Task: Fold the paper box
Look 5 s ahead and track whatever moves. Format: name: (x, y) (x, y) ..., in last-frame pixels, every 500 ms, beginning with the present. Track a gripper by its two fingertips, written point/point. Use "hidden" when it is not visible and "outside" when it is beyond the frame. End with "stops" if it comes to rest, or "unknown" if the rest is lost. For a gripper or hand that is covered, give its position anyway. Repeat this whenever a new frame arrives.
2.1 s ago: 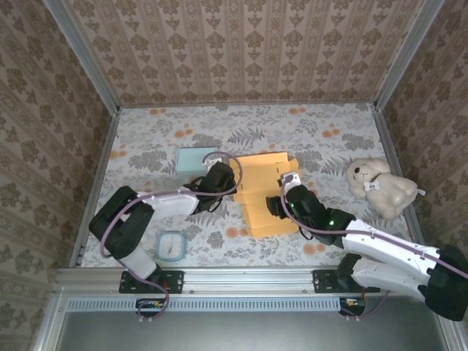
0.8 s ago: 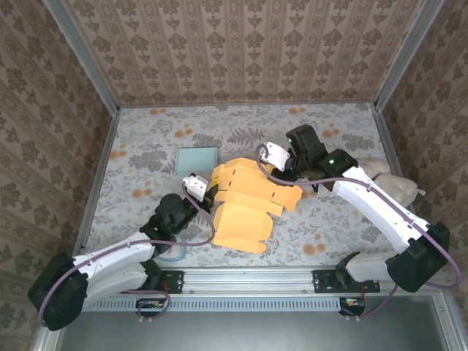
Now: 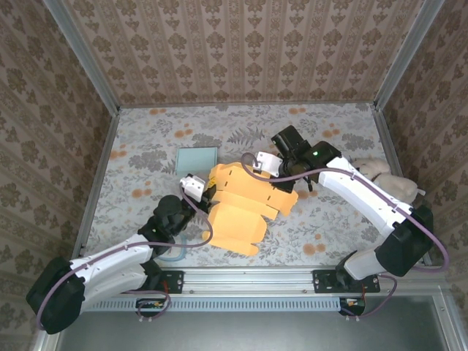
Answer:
yellow paper box: (246, 205) (243, 203) (242, 204) (241, 205) (240, 204) (238, 205) (236, 205) (236, 202) (236, 201) stops
robot's left gripper: (212, 177)/(214, 178) (189, 174)/(197, 176) (211, 177)/(217, 178) (210, 172)/(216, 173) (205, 171)/(211, 172) (213, 173)/(220, 174) (228, 175)/(234, 176) (202, 175)/(208, 175) (202, 178)/(207, 178) (213, 178)/(218, 178) (223, 181)/(228, 180)
robot's right gripper: (273, 179)/(273, 178) (271, 180)/(271, 179) (272, 184)/(272, 184) (271, 187)/(271, 186) (270, 185)/(270, 184) (268, 184)/(268, 184) (265, 185)/(265, 184) (264, 185)/(264, 184) (264, 187)/(264, 186) (262, 187)/(262, 186) (260, 188)/(260, 187)

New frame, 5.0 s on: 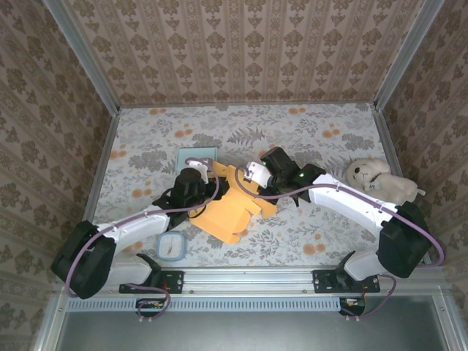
yellow paper box: (233, 202) (244, 200) (251, 204) (255, 207) (258, 209) stops
robot's left gripper: (223, 181)/(228, 180) (190, 181)/(196, 181) (187, 186)/(194, 186) (197, 185)/(203, 186) (205, 193)/(211, 195) (218, 194)/(223, 195) (224, 193)/(230, 196) (212, 193)/(222, 196) (216, 196)/(226, 202) (210, 196)/(220, 202) (210, 196)/(220, 201)
robot's right gripper: (260, 188)/(260, 187) (269, 177)/(269, 176) stops

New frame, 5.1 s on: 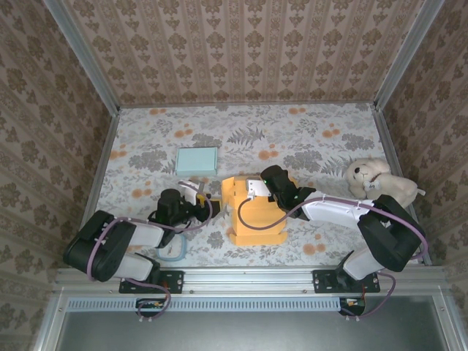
robot's left gripper: (210, 196)/(220, 201) (213, 195)/(223, 200) (217, 194)/(226, 199) (222, 196)/(230, 201) (224, 195)/(232, 200) (228, 196)/(236, 202) (227, 196)/(237, 202) (217, 191)/(229, 199) (206, 195)/(218, 199) (213, 198)/(223, 202) (216, 196)/(226, 201)

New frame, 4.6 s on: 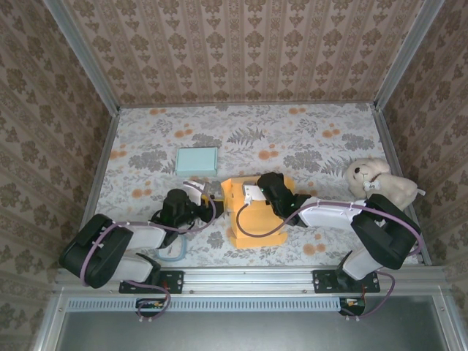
robot's left gripper: (214, 197)/(224, 201) (218, 196)/(228, 201) (222, 195)/(232, 200) (223, 195)/(234, 200) (211, 191)/(222, 196) (218, 198)/(226, 202) (210, 192)/(219, 197) (213, 196)/(221, 199) (221, 195)/(229, 200) (224, 195)/(231, 200) (212, 193)/(220, 197)

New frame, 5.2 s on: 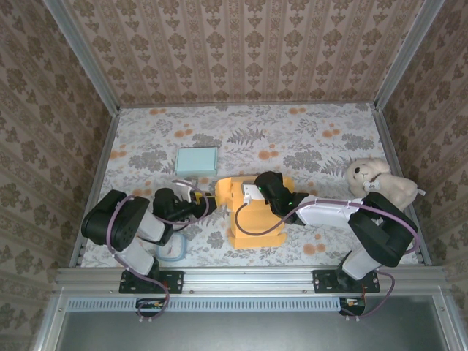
robot's left gripper: (210, 195)/(218, 198) (203, 191)/(213, 195) (209, 197)/(218, 201) (220, 196)/(228, 201) (225, 195)/(232, 200) (227, 192)/(234, 196) (230, 193)/(238, 198) (229, 195)/(237, 199) (229, 196)/(237, 200) (227, 193)/(235, 196) (225, 188)/(232, 190)

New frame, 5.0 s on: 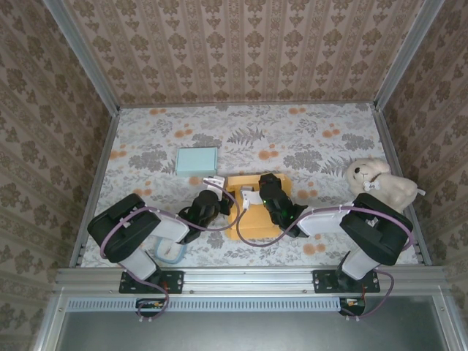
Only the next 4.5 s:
yellow paper box: (257, 206) (253, 201) (250, 197) (248, 196) (248, 195) (247, 194) (240, 187) (236, 185) (240, 191) (242, 191)
robot's left gripper: (224, 188)/(231, 190) (219, 182)/(223, 182) (219, 181)/(220, 181) (218, 179)/(219, 179) (213, 178)/(221, 178) (219, 176)/(221, 176) (211, 174)/(212, 174) (209, 175)/(210, 175) (217, 179)/(218, 179) (217, 179)/(218, 179)
robot's right gripper: (266, 175)/(265, 175) (263, 171)/(263, 170) (261, 170)/(261, 170) (259, 170)/(259, 170) (260, 170)/(260, 170) (259, 170)/(259, 169) (263, 174)/(264, 168) (267, 167)/(276, 158) (257, 169)/(270, 166) (249, 175)/(262, 174)

